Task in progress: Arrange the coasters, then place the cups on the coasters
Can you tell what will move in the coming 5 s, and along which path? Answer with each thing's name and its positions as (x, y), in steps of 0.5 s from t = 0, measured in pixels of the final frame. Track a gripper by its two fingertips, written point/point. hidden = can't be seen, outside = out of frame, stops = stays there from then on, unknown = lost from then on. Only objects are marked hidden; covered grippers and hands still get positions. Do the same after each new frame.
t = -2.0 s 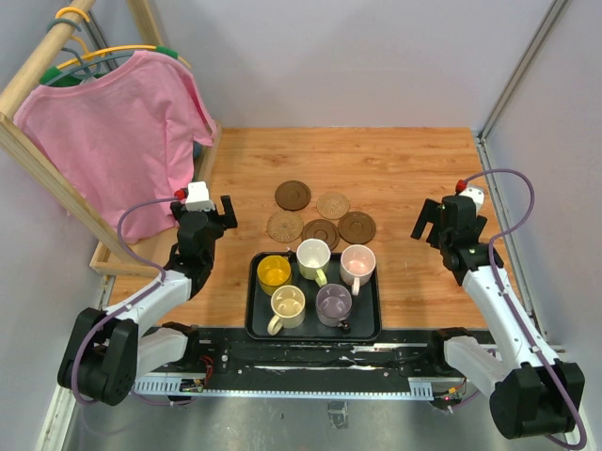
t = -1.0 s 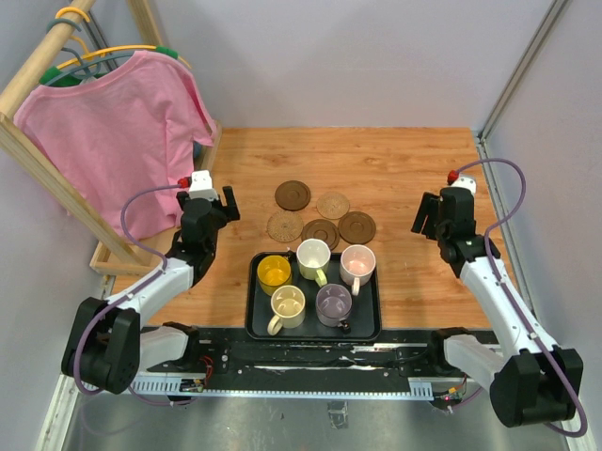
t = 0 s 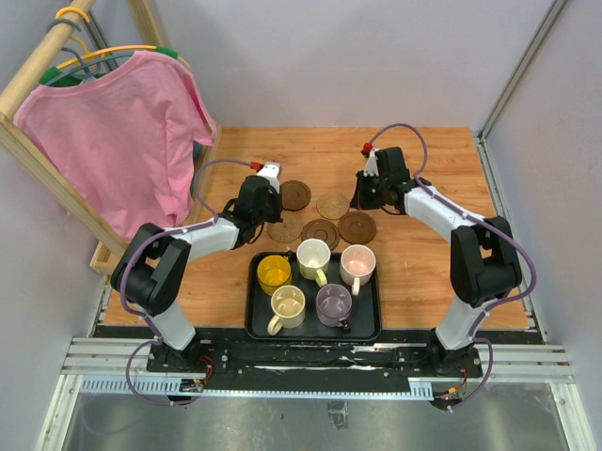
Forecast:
light woven coaster: (285, 225) (286, 225) (287, 224) (277, 219) (258, 212) (253, 195) stops
dark brown coaster: (320, 235) (320, 235) (320, 235) (338, 234) (370, 217) (373, 211) stops
dark brown coaster: (357, 227) (357, 227) (357, 227) (372, 223) (405, 209) stops
robot's left gripper: (282, 207)/(282, 207) (284, 223)/(284, 223) (285, 224)/(285, 224) (274, 218)/(274, 218) (255, 212)/(255, 212) (251, 195)/(251, 195) (251, 196)/(251, 196) (271, 182)/(271, 182) (292, 183)/(292, 183) (296, 192)/(296, 192) (294, 196)/(294, 196)
robot's right gripper: (350, 205)/(351, 205) (327, 223)/(327, 222) (331, 235)/(332, 235) (352, 229)/(352, 229) (382, 210)/(382, 210) (384, 188)/(384, 188) (386, 197)/(386, 197) (383, 214)/(384, 214) (381, 214)/(381, 214) (378, 213)/(379, 213) (375, 204)/(376, 204)

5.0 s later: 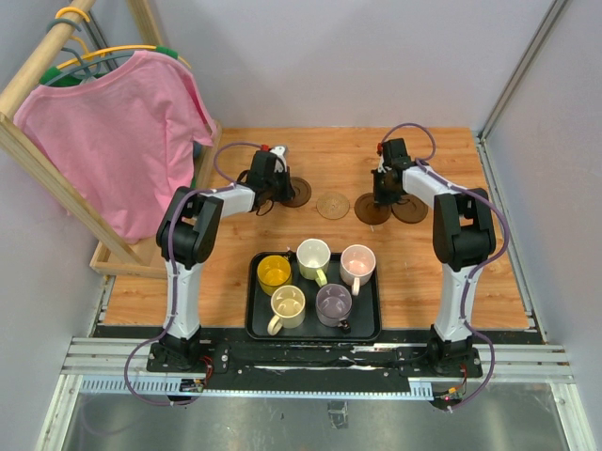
robot's left gripper: (294, 195)/(294, 195) (292, 199)/(292, 199) (292, 199)/(292, 199) (292, 199)/(292, 199) (293, 199)/(293, 199) (292, 199)/(292, 199) (293, 197)/(293, 197) (290, 198)/(290, 198) (287, 191)/(287, 191) (277, 197)/(278, 197) (272, 200)/(274, 200)
robot's right gripper: (375, 205)/(376, 205) (375, 195)/(375, 195) (361, 186)/(361, 186) (336, 206)/(336, 206) (334, 208)/(334, 207) (334, 199)/(334, 199) (335, 199)/(336, 199) (349, 186)/(350, 186) (399, 205)/(401, 206) (405, 226)/(418, 228) (400, 229)/(414, 231)

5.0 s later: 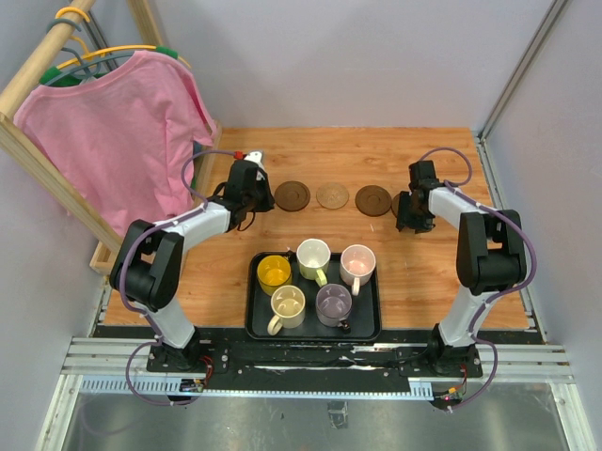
robot's right gripper: (401, 230)/(415, 232) (399, 221)/(414, 225) (405, 213)/(420, 217) (400, 225)/(415, 228) (378, 227)/(391, 228) (372, 218)/(385, 219) (371, 214)/(383, 215) (371, 214)/(383, 214) (370, 212)/(382, 212) (369, 210)/(381, 210) (371, 213)/(386, 213)

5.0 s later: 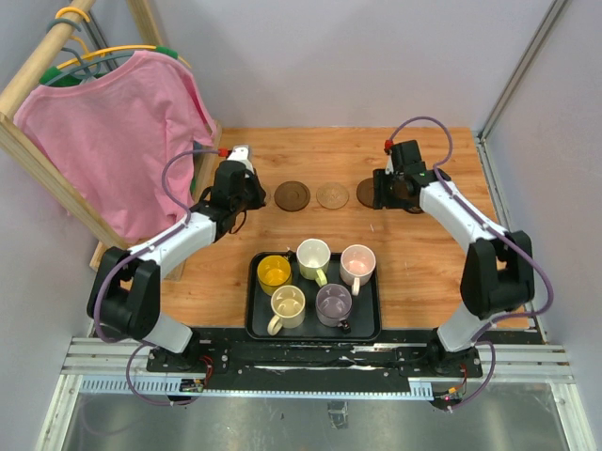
robot's left gripper: (263, 193)/(265, 193) (253, 216)/(255, 216) (251, 220)/(252, 220) (252, 219)/(253, 218) (255, 223)/(257, 223) (255, 225)/(256, 224) (256, 226)/(257, 226) (256, 228)/(258, 228) (256, 228)/(258, 228) (256, 224)/(257, 223) (249, 221)/(273, 219)
robot's right gripper: (374, 207)/(390, 206) (410, 220)/(424, 223) (416, 223)/(429, 226) (421, 223)/(434, 226) (409, 226)/(421, 230) (405, 216)/(416, 220) (407, 213)/(419, 218) (409, 210)/(420, 215) (405, 209)/(420, 215) (406, 214)/(424, 218) (387, 238)/(409, 239)

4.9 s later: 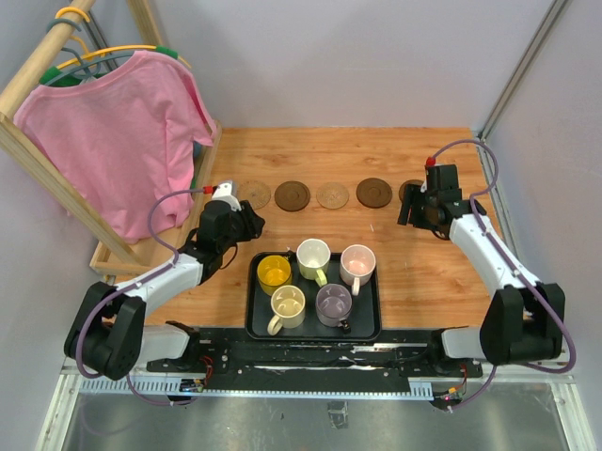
translucent purple mug: (334, 305) (334, 305) (334, 305) (339, 303) (342, 298) stops
robot's left gripper: (253, 221)/(264, 220) (247, 227)/(273, 226) (248, 236)/(274, 236) (247, 239)/(273, 239) (247, 241)/(273, 240) stops
robot's right gripper: (400, 220)/(421, 223) (371, 248)/(397, 245) (351, 279)/(378, 272) (346, 281)/(372, 276) (357, 284)/(380, 279) (357, 281)/(381, 277) (371, 282)/(390, 280) (368, 287)/(385, 285) (364, 288)/(379, 285) stops

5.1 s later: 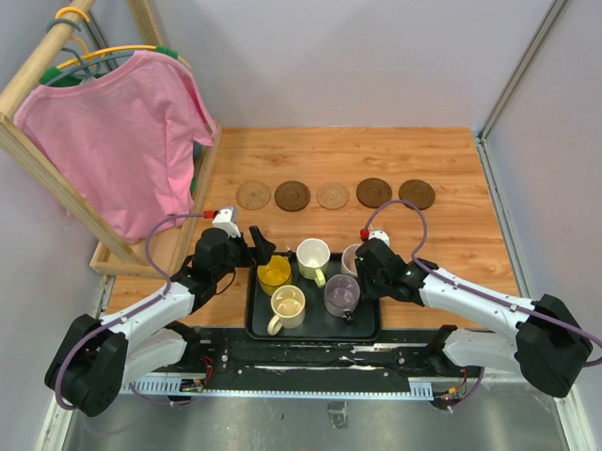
pink mug: (358, 266) (359, 265) (360, 264) (359, 263) (358, 259) (354, 259) (352, 261) (353, 263) (355, 263) (356, 258) (373, 215)
robot's right gripper: (362, 289)/(374, 286) (364, 287)/(373, 285) (364, 287)/(369, 286) (364, 280)/(369, 279) (367, 270)/(372, 268) (359, 277)/(364, 275) (357, 286)/(367, 284) (359, 290)/(368, 286) (360, 288)/(364, 286) (365, 276)/(369, 274) (382, 235)/(386, 234)

